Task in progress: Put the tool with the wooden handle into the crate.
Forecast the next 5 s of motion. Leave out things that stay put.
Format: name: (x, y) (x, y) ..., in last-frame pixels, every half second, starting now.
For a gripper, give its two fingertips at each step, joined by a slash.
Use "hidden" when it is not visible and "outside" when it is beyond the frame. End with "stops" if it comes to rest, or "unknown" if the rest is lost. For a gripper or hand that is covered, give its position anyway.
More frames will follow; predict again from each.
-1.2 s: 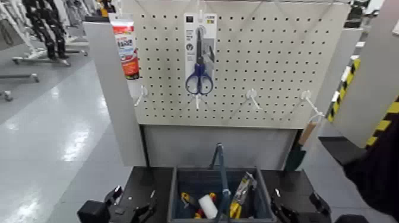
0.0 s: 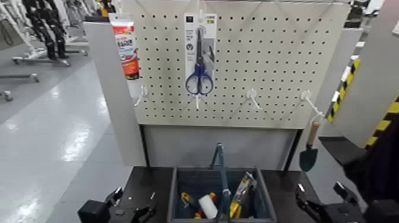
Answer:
green trowel with wooden handle: (310, 148) (305, 148) (306, 148) (307, 148) (300, 148) (307, 148) stops
robot's right gripper: (297, 191)/(336, 187) (313, 184)/(348, 177) (321, 169)/(354, 158) (321, 161)/(348, 149) (314, 156)/(338, 143) (303, 151)/(324, 138) (297, 144)/(314, 134) (297, 137)/(302, 134) (299, 135)/(300, 134) (302, 134)/(304, 133) (308, 135)/(309, 134)

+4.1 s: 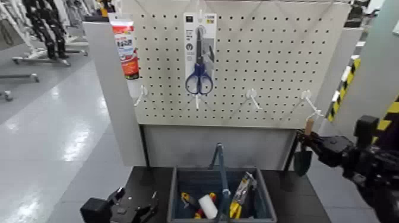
green trowel with wooden handle: (304, 149) (304, 149) (304, 149) (304, 148) (286, 156) (270, 164) (257, 172) (249, 177) (240, 192) (235, 202) (235, 202)
robot's right gripper: (299, 135)/(300, 135) (305, 133)/(306, 132) (307, 134)/(309, 133) (301, 133)/(302, 133) (287, 139)/(288, 139) (271, 149)/(272, 149) (258, 156)/(259, 156) (250, 160)/(251, 160) (245, 162)/(250, 162) (251, 163)/(268, 163) (261, 162)/(286, 161)

